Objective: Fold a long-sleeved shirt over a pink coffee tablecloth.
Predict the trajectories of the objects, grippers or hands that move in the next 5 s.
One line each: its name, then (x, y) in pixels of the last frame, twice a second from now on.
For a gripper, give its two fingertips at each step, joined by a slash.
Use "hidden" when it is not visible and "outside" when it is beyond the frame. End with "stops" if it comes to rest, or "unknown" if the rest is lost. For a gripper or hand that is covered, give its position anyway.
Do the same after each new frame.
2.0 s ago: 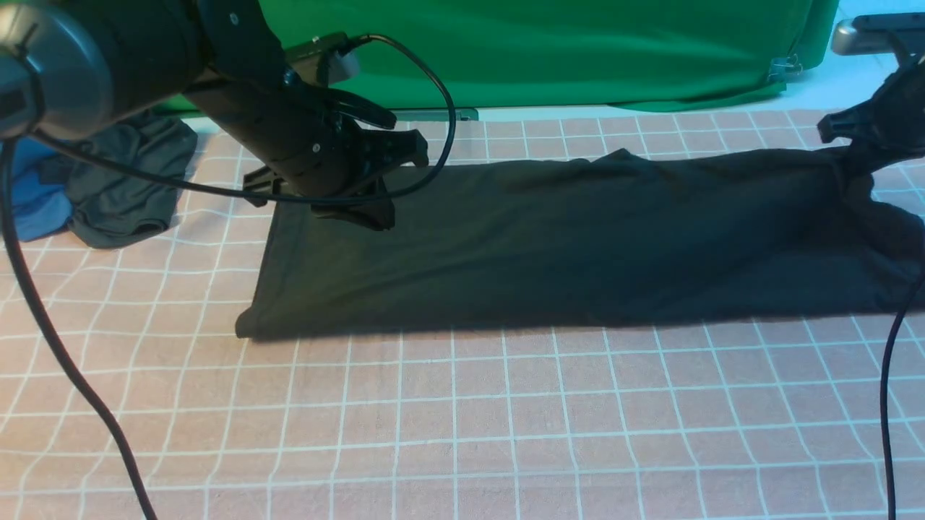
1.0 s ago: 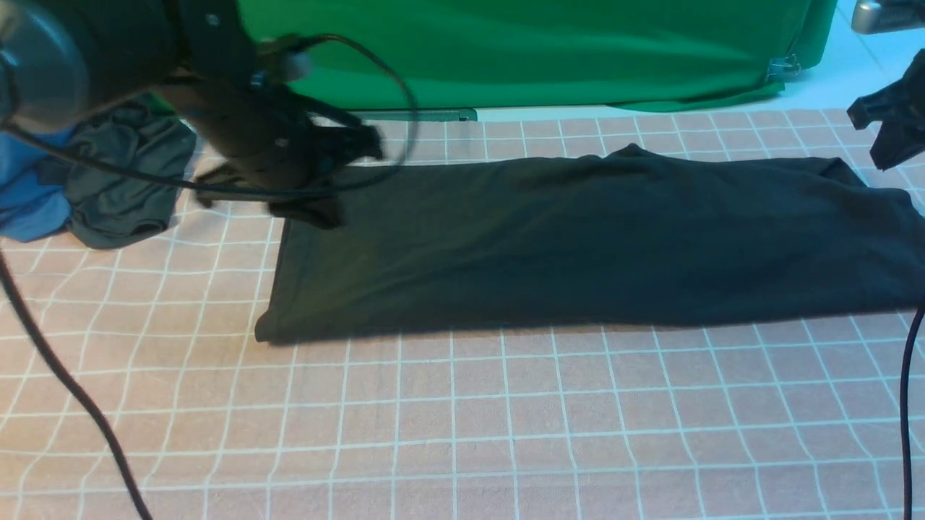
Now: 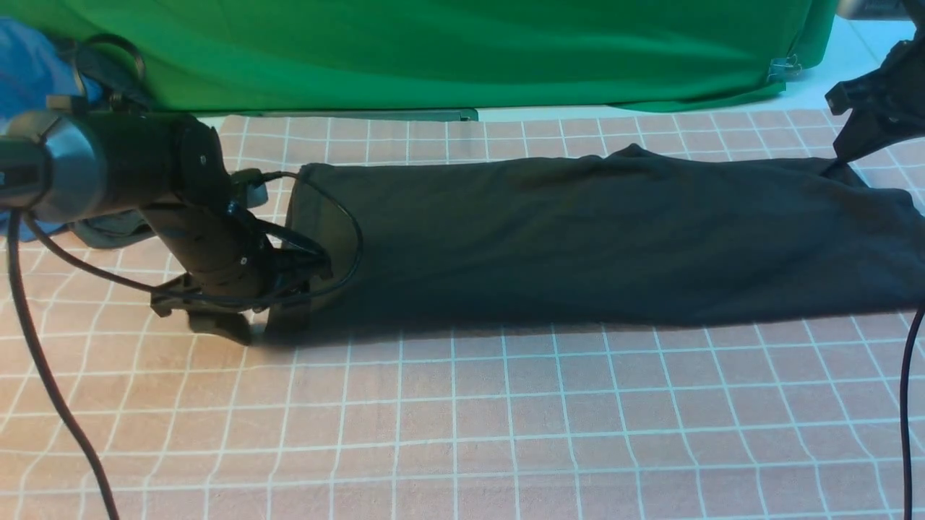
dark long-sleeved shirt: (593, 246) (581, 254) (476, 298) (429, 321) (429, 321) (432, 318) (436, 314) (437, 313) (437, 313) (438, 312) (444, 305)
robot's left gripper: (253, 336)/(306, 325) (253, 324)/(258, 323) (50, 393)/(56, 391) outside/(57, 361) (182, 375)/(215, 369) (240, 372)/(268, 370) stops
robot's right gripper: (839, 150)/(843, 150) (846, 163)/(849, 163) (889, 183)/(893, 183) (764, 178)/(800, 168) (735, 245)/(767, 239) (757, 208)/(760, 207) (747, 163)/(755, 162) (702, 154)/(726, 145) (644, 206)/(669, 187) (645, 226)/(660, 215) (658, 170)/(662, 167)

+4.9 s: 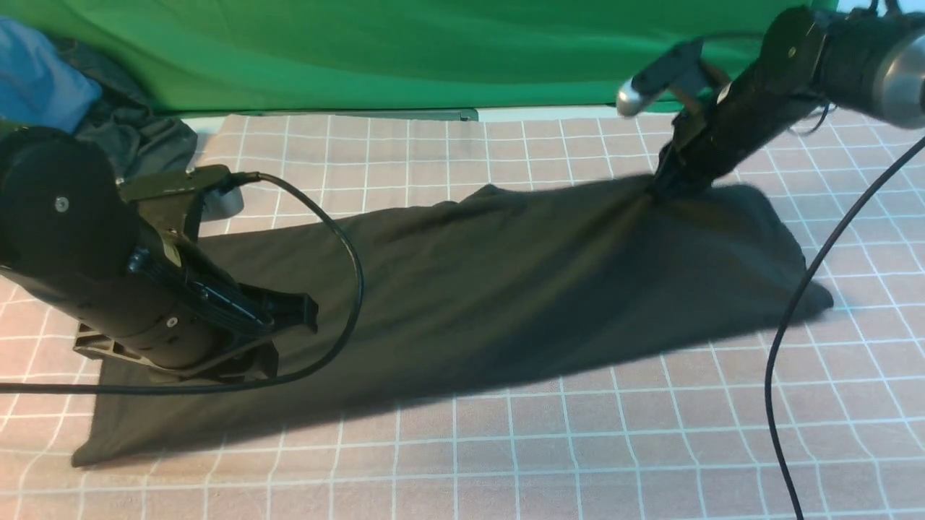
dark long-sleeved shirt: (442, 306) (449, 300) (449, 300) (449, 300) (449, 300) (449, 300) (440, 303) (428, 306) (452, 324) (484, 430) (484, 430)
robot's left gripper: (242, 367)/(271, 365) (241, 368)/(270, 366) (240, 370)/(269, 369) (126, 409)/(130, 408) (62, 446)/(100, 428) (93, 471)/(145, 444) (82, 441)/(86, 439) (54, 428)/(59, 426) (40, 425)/(45, 423) outside outside/(35, 460)
robot's right gripper: (657, 187)/(660, 184) (646, 164)/(663, 150) (678, 164)/(692, 157) (773, 167)/(777, 166) (789, 159)/(793, 158) (783, 151)/(786, 150) (830, 183)/(854, 182) (764, 280)/(804, 279) (835, 332)/(843, 331) outside outside

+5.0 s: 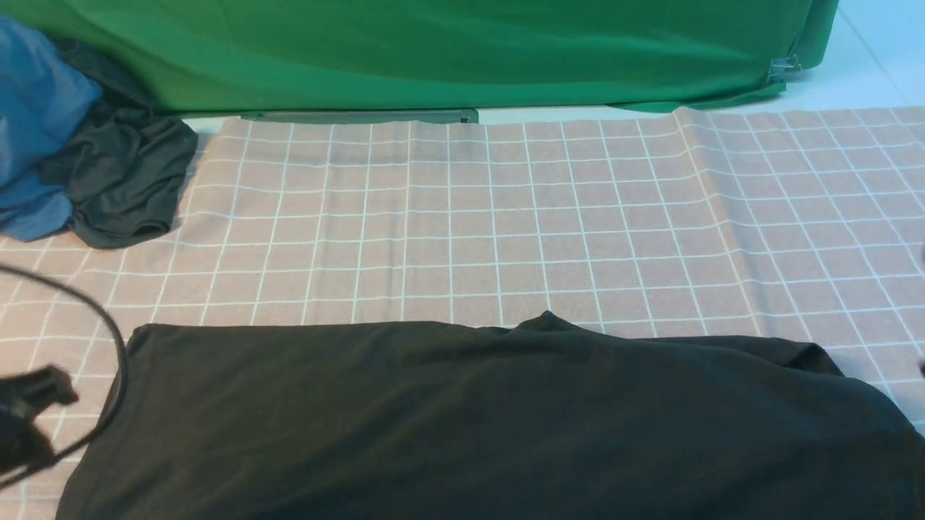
dark long-sleeved shirt: (484, 430) (484, 430) (484, 430) (484, 430) (484, 430) (484, 430) (486, 429) (487, 428) (487, 428) (491, 425) (501, 420)
robot's left gripper: outside/(35, 460) (189, 451)/(191, 451) (244, 505)/(245, 504) (237, 494)/(238, 494) (234, 490)/(235, 490) (233, 487)/(235, 487) (233, 485)/(234, 485) stops
robot's right gripper: outside (807, 344)/(811, 344) (785, 414)/(788, 413) (778, 343)/(782, 342) (761, 374)/(793, 364) (748, 401)/(771, 388) (764, 360)/(767, 359) (786, 315)/(789, 313) (777, 327)/(795, 317) (748, 361)/(763, 351) (785, 307)/(789, 304)

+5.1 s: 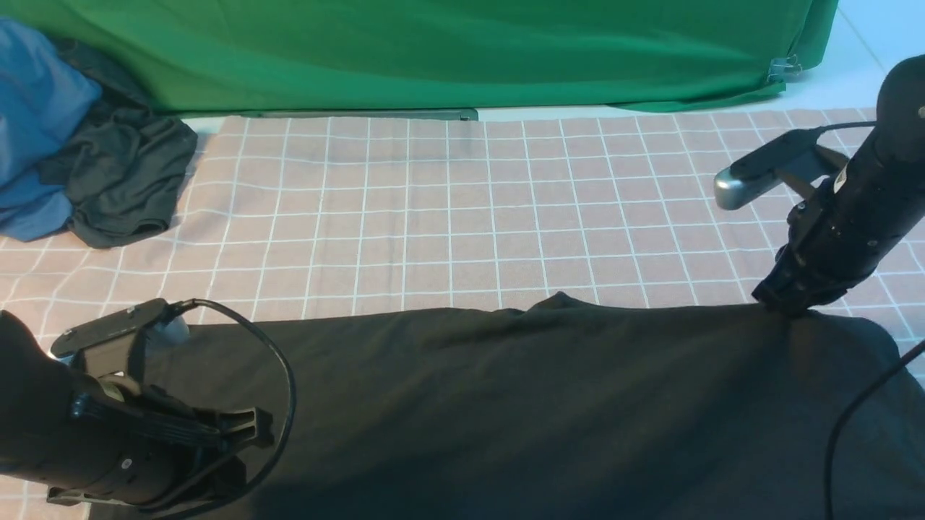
dark long-sleeved shirt: (503, 419) (510, 413) (516, 407) (517, 406) (517, 406) (550, 401) (585, 391) (539, 382) (465, 399) (449, 407) (445, 412)
robot's left gripper: (234, 478)/(235, 478) (233, 484)/(235, 484) (233, 486)/(234, 485) (233, 499)/(235, 499) (206, 465)/(208, 464) (187, 472)/(189, 472) (186, 483)/(188, 482) (186, 474)/(188, 474) (191, 458)/(193, 458) (191, 458)/(193, 458) (177, 465)/(179, 464)
robot's right gripper: (784, 305)/(788, 303) (753, 283)/(758, 280) (754, 234)/(782, 220) (921, 325)/outside (862, 366)/(922, 365) (873, 372)/(885, 371) outside (702, 133)/(715, 131) (389, 283)/(404, 278) (277, 396)/(293, 392) (245, 373)/(306, 354)

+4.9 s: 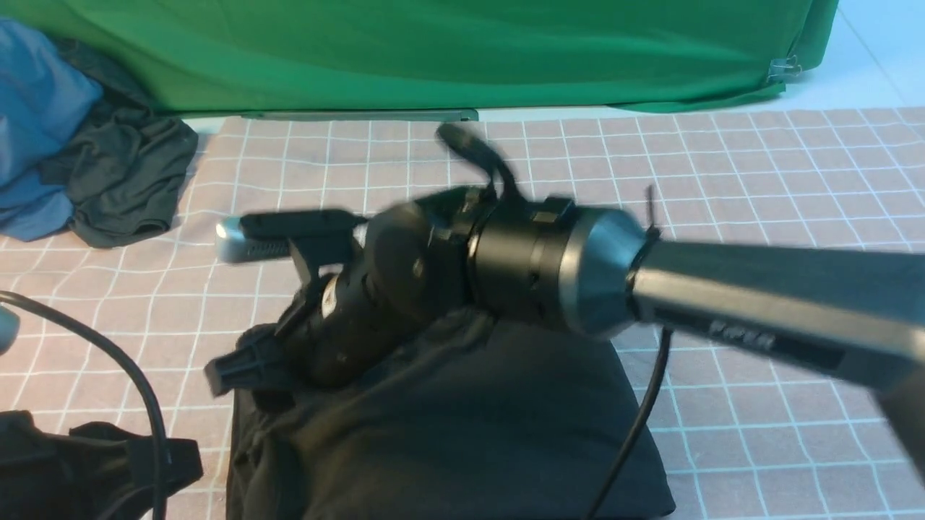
robot's left gripper: (183, 463)/(185, 463) (214, 443)/(216, 443) (345, 448)/(347, 447) (411, 500)/(412, 500) (393, 502)/(395, 502) outside (290, 455)/(292, 454) (270, 452)/(272, 452) (211, 462)/(213, 461) (350, 369)/(351, 368) (330, 383)/(332, 383)
robot's right gripper: (236, 396)/(296, 381) (525, 174)/(529, 171) (619, 346)/(623, 345) (598, 401)/(601, 399) (594, 403)/(597, 402) (595, 407)/(598, 406) (597, 413)/(600, 411) (597, 413)/(600, 411) (597, 414)/(601, 412) (553, 303)/(556, 302) (599, 323)/(602, 322)

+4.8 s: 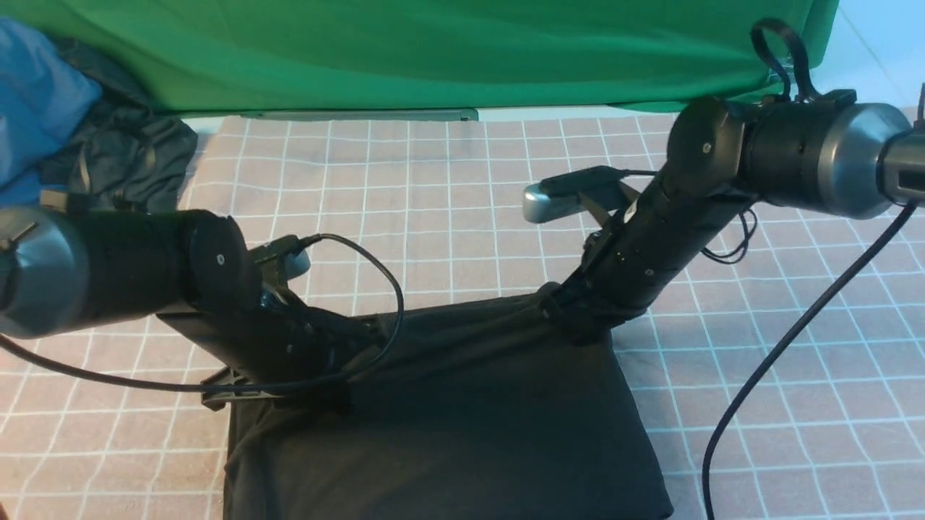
dark long-sleeved shirt: (445, 412) (445, 412) (445, 412) (445, 412) (444, 411) (435, 408) (421, 405) stops
robot's left gripper: (338, 400)/(339, 400) (318, 334)/(320, 333) (262, 328)/(264, 327) (224, 354)/(260, 341) (252, 341)/(258, 339) (256, 268)/(261, 266) (203, 223)/(222, 218) (14, 254)/(17, 253) outside outside outside
robot's right gripper: (569, 334)/(572, 332) (627, 310)/(630, 309) (625, 348)/(628, 346) (623, 339)/(626, 337) (623, 338)/(625, 336) (615, 321)/(618, 319) (692, 163)/(696, 160) outside outside outside outside

